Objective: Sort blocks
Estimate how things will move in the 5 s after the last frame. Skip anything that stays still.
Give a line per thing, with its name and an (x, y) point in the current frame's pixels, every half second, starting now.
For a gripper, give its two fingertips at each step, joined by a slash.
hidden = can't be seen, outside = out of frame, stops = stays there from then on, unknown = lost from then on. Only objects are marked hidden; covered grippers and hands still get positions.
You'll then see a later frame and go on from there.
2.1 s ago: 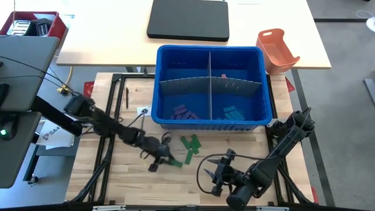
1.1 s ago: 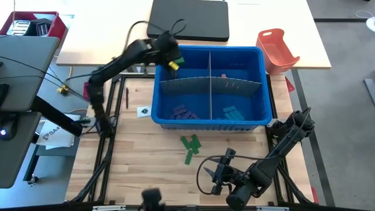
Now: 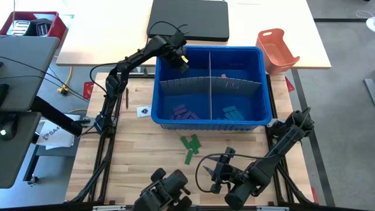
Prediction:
green block: (185, 142) (185, 142) (185, 142) (185, 142) hidden hidden hidden (187, 140) hidden (159, 150) (163, 155)
robot's left gripper: (178, 67)/(180, 69) (179, 72)/(182, 73) (180, 75)/(184, 78) (174, 66)/(179, 71) (183, 126)/(178, 135) (189, 154)/(186, 161) (189, 146)/(186, 153) (172, 153)/(170, 160) (160, 146)/(159, 154) (161, 144)/(159, 151) (166, 154)/(167, 160)
robot's right gripper: (203, 165)/(207, 157) (203, 166)/(207, 158) (204, 166)/(207, 158) (204, 166)/(207, 158) (205, 170)/(208, 162) (213, 178)/(216, 169) (210, 175)/(213, 167) stops

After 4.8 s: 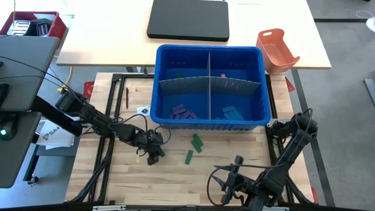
green block: (160, 151) (165, 159) (166, 159) (167, 160) (173, 145) (181, 73) hidden hidden hidden hidden hidden
robot's left gripper: (159, 148)/(160, 155) (164, 157)/(161, 165) (167, 155)/(163, 164) (167, 160)/(166, 163) (174, 146)/(174, 150) (182, 63)/(184, 66) (184, 62)/(187, 64) (184, 70)/(187, 71) (185, 77)/(189, 78) (186, 74)/(191, 76) (177, 91)/(179, 98)

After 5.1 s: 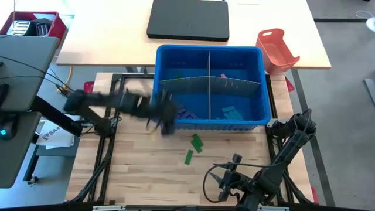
green block: (196, 147) (196, 147) (196, 147) (196, 146) (195, 146) (192, 148) (190, 114) (185, 63) (178, 66) (180, 71) (183, 75)
robot's left gripper: (177, 106)/(179, 114) (171, 148)/(173, 156) (170, 148)/(172, 156) (172, 165)/(173, 173) (172, 169)/(174, 177) (172, 169)/(173, 177) (167, 169)/(168, 177) (163, 159)/(165, 167) (168, 148)/(170, 156) (168, 152)/(170, 160) (169, 153)/(171, 161)
robot's right gripper: (210, 172)/(213, 164) (206, 171)/(208, 164) (194, 155)/(197, 150) (195, 153)/(199, 148) (195, 152)/(198, 147) (198, 157)/(198, 155) (189, 113)/(190, 111) (190, 63)/(191, 62) (176, 67)/(177, 67) (181, 74)/(183, 74) (184, 77)/(186, 77)

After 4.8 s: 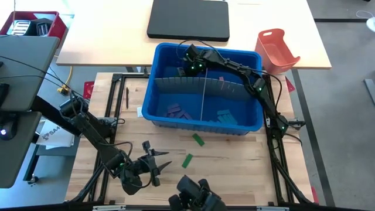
green block: (187, 161) (187, 161) (187, 161) (187, 161) (187, 161) (187, 161) (187, 161) (189, 163) (194, 165) (194, 168) (193, 169)
robot's left gripper: (169, 153)/(171, 161) (169, 154)/(171, 162) (166, 158)/(168, 166) (162, 157)/(165, 165) (164, 158)/(166, 166) (164, 159)/(166, 168) (164, 160)/(166, 168) (164, 161)/(166, 169) (183, 161)/(185, 174) (191, 161)/(192, 173) (191, 166)/(191, 174)
robot's right gripper: (183, 76)/(185, 76) (181, 71)/(184, 70) (182, 84)/(183, 79) (185, 165)/(183, 160) (184, 165)/(181, 157) (187, 166)/(181, 156) (189, 165)/(184, 158) (188, 165)/(187, 161) (194, 167)/(193, 162) (195, 168)/(195, 163) (192, 171)/(192, 166)

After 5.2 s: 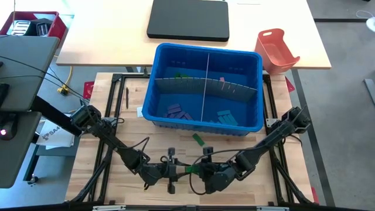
green block: (193, 169) (186, 161) (183, 76) hidden hidden hidden hidden hidden (180, 76) stops
robot's left gripper: (191, 167)/(191, 172) (183, 159)/(184, 164) (182, 75)/(185, 79) (171, 58)/(175, 60) (178, 69)/(181, 70) (178, 75)/(182, 76) (179, 76)/(184, 77) (174, 57)/(180, 62) (154, 74)/(160, 83) (148, 106)/(154, 115) (151, 122)/(156, 130)
robot's right gripper: (192, 171)/(192, 166) (206, 167)/(207, 157) (214, 169)/(216, 159) (216, 165)/(219, 155) (216, 165)/(219, 154) (217, 166)/(219, 155) (217, 166)/(220, 156) (215, 172)/(217, 161) (209, 175)/(211, 166) (198, 146)/(203, 140) (198, 145)/(201, 140)

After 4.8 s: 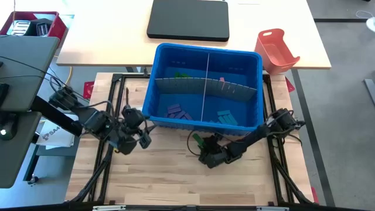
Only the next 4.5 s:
green block: (199, 139) (195, 156) (191, 172) (188, 181) (188, 179) (189, 177) (191, 171) (195, 162) (196, 160) (193, 158)
robot's left gripper: (151, 116)/(156, 124) (155, 138)/(158, 148) (170, 175)/(168, 187) (184, 175)/(180, 190) (186, 171)/(184, 185) (186, 174)/(185, 180) (186, 174)/(185, 179) (185, 161)/(185, 167) (182, 157)/(182, 166) (190, 151)/(189, 161)
robot's right gripper: (197, 145)/(202, 138) (199, 150)/(201, 147) (192, 185)/(191, 180) (193, 183)/(193, 178) (192, 180)/(192, 175) (192, 179)/(192, 174) (193, 178)/(193, 173) (198, 165)/(198, 160) (198, 163)/(199, 160) (196, 161)/(197, 158)

